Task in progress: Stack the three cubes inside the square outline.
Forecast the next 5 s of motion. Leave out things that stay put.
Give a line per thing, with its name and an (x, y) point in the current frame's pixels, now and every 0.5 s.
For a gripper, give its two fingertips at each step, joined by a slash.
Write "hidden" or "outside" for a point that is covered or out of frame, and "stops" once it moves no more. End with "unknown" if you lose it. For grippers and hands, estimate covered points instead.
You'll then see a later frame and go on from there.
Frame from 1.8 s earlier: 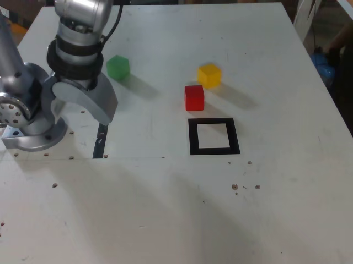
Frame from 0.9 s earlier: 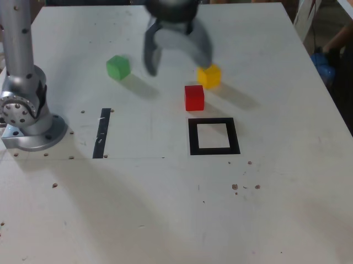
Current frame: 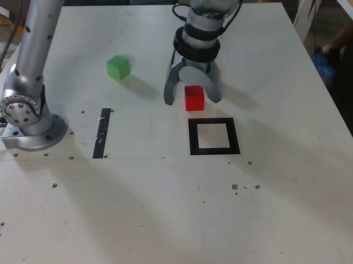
red cube: (194, 98) (192, 97) (190, 97) (199, 105) (205, 114) (207, 121) (210, 127) (211, 130) stops
gripper: (211, 109)/(174, 99) (194, 109)/(176, 105) (194, 107)/(181, 104) (202, 114)/(188, 112) (210, 125)/(195, 122) (214, 137)/(200, 134) (219, 140)/(201, 137) (242, 145)/(197, 135) (236, 114)/(188, 106) (227, 57)/(184, 55) (227, 62)/(188, 58)

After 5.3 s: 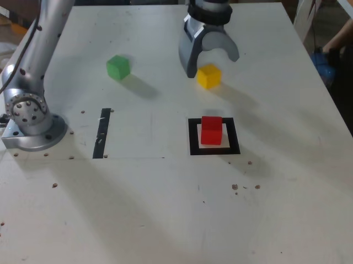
yellow cube: (209, 76) (209, 76) (209, 76) (208, 74) (208, 70) (214, 101) (213, 111) (213, 112) (213, 113) (214, 115) (215, 115)
gripper: (228, 72)/(191, 72) (226, 76)/(193, 77) (214, 82)/(197, 83) (211, 77)/(202, 78) (211, 70)/(201, 69) (220, 105)/(208, 102) (218, 113)/(205, 110) (216, 113)/(203, 110) (222, 116)/(205, 112) (244, 122)/(204, 113) (242, 108)/(195, 95)

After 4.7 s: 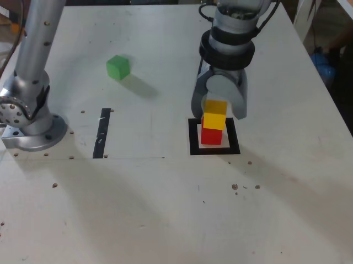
green cube: (118, 68) (118, 68) (118, 68) (118, 68) (118, 68) (118, 68) (122, 67) (130, 67) (154, 56) (202, 68) (219, 87)
gripper: (249, 120)/(204, 110) (208, 76)/(161, 64) (149, 38)/(103, 38) (131, 64)/(91, 65) (134, 64)/(98, 67) (132, 71)/(102, 72) (123, 74)/(112, 75) (126, 73)/(120, 74) (154, 64)/(147, 64) (200, 77)/(195, 76) (212, 94)/(207, 93)

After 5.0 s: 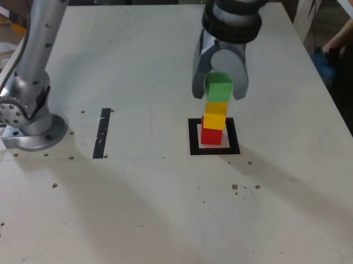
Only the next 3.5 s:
green cube: (219, 87) (214, 93) (212, 95) (216, 95) (219, 98) stops
gripper: (212, 94)/(207, 93) (207, 96)/(202, 95) (208, 99)/(202, 98) (219, 102)/(205, 100) (245, 110)/(205, 102) (249, 103)/(197, 93) (208, 68)/(152, 60) (171, 102)/(119, 96)

